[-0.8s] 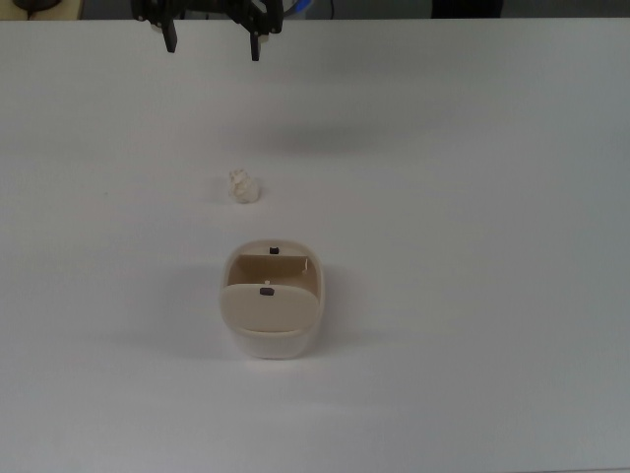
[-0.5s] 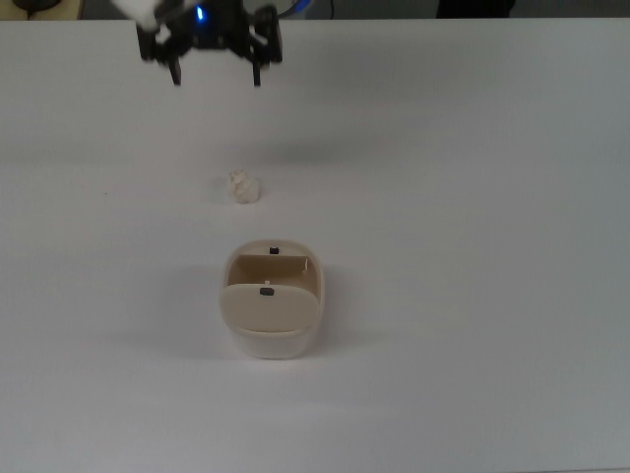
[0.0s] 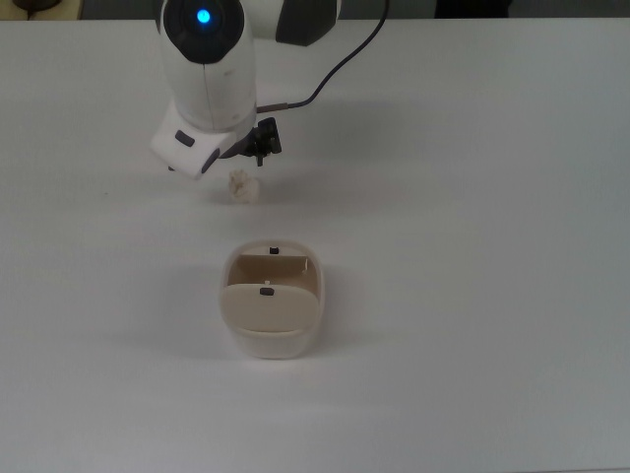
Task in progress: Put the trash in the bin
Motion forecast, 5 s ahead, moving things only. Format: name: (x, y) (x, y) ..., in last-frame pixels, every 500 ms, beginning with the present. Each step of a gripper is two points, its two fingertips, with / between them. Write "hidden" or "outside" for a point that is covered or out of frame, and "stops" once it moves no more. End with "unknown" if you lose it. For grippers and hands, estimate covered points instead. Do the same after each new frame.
crumpled white paper ball: (244, 186) (244, 186) (243, 188) (243, 215) hidden hidden hidden hidden hidden hidden hidden
gripper: (200, 171)/(259, 162) (213, 187)/(267, 175) (232, 193)/(258, 187) (223, 203)/(245, 200) (253, 264)/(282, 262) (245, 237)/(311, 237) (210, 132)/(282, 136) (178, 51)/(251, 61) (159, 35)/(233, 47) (160, 36)/(234, 48) (163, 39)/(236, 50)

